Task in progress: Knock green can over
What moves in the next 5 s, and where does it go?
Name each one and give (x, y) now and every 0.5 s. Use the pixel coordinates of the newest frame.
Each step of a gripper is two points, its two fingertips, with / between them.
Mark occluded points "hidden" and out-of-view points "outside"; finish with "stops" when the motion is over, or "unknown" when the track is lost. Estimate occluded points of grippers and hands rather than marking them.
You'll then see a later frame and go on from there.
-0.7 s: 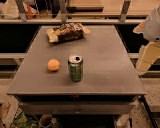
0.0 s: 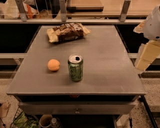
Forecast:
robot gripper: (137, 72)/(134, 31) (129, 64)/(140, 32) (120, 56)/(136, 28) (102, 51)/(118, 23) (93, 52)/(108, 23) (89, 56)/(103, 25) (85, 59)/(97, 27) (85, 73)/(96, 39) (82, 82)/(92, 47) (76, 86)/(87, 52) (70, 85)/(81, 54)

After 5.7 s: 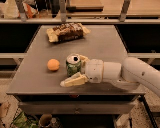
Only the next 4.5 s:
green soda can: (74, 68) (75, 65) (76, 62) (82, 53) (84, 54) (86, 58) (89, 59) (90, 60) (89, 65) (89, 69)
robot gripper: (62, 85)/(72, 56) (64, 77)/(72, 55) (66, 69)/(71, 54) (73, 61)/(77, 47) (78, 64)/(79, 50) (83, 69)/(83, 55) (88, 71)/(86, 57) (91, 73)/(89, 58) (90, 78)/(87, 63) (89, 81)/(87, 66)

